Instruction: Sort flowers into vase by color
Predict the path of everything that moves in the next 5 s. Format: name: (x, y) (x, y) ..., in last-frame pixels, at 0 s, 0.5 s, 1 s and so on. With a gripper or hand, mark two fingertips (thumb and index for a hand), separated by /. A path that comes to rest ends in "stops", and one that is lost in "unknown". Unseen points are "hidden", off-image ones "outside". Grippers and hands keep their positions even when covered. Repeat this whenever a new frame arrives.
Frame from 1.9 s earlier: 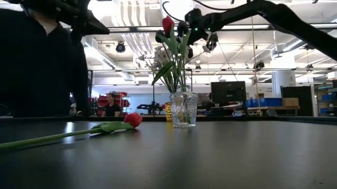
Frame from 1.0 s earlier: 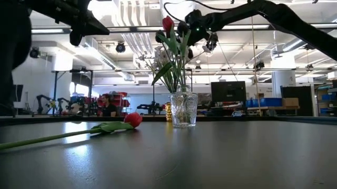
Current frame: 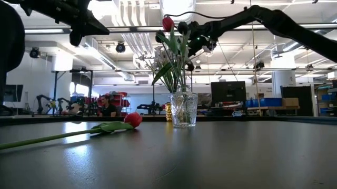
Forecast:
red tulip with green stem: (88, 131) (88, 131) (88, 131) (88, 131) (88, 131) (88, 131) (88, 131) (88, 131) (92, 109) (101, 80) (104, 54)
hand on the right: outside outside outside outside outside outside outside outside (57, 112)/(62, 113) (39, 114)/(44, 114) outside
robot's left gripper: (109, 33)/(109, 33) (109, 33)/(109, 33) (109, 33)/(109, 33) (109, 33)/(109, 33) (123, 51)/(123, 51) (112, 81)/(112, 81) (103, 113)/(106, 111) (113, 130)/(123, 129) (133, 106)/(133, 106) (145, 61)/(146, 61) (124, 21)/(124, 21)
robot's right gripper: (165, 63)/(169, 67) (167, 66)/(167, 66) (169, 69)/(169, 69) (171, 56)/(173, 58) (186, 36)/(187, 36) (198, 24)/(198, 24) (204, 2)/(204, 2) outside outside outside outside

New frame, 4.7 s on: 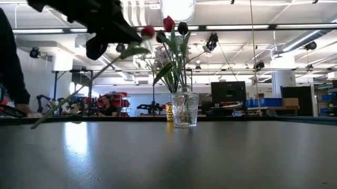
red tulip with green stem: (105, 67) (103, 46) (102, 25) (102, 8) (111, 8) (119, 8) (133, 8) (154, 8) (173, 17) (177, 24) (179, 24)
hand on the right: (26, 114)/(33, 114) outside outside outside outside outside outside (61, 115)/(68, 115) (65, 115)/(72, 115) outside outside
robot's left gripper: (141, 44)/(141, 44) (116, 1)/(116, 1) outside outside outside outside outside outside outside stops

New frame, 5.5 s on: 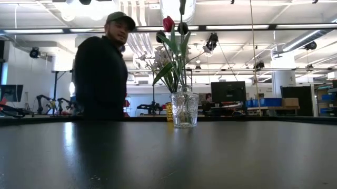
red tulip with green stem: (182, 24) (184, 38) (187, 50) (190, 55) stops
hand on the left: outside outside (166, 89)/(168, 94) (164, 92)/(166, 96) (160, 91)/(162, 95) (163, 87)/(165, 91) (156, 96)/(156, 100) (135, 114)/(133, 118) (124, 116)/(122, 119) (123, 115)/(121, 119) (121, 114)/(118, 118)
robot's left gripper: outside outside outside outside outside (99, 6)/(99, 6) (103, 32)/(103, 32) (101, 55)/(101, 55) (93, 63)/(93, 63) (92, 62)/(92, 62) (93, 68)/(93, 68)
robot's right gripper: outside outside (184, 12)/(189, 16) (185, 21)/(193, 27) (191, 20)/(202, 28) (202, 22)/(204, 24) (220, 42)/(220, 42) (248, 66)/(248, 66) (257, 67)/(257, 67) (256, 74)/(256, 74) (256, 82)/(256, 82)

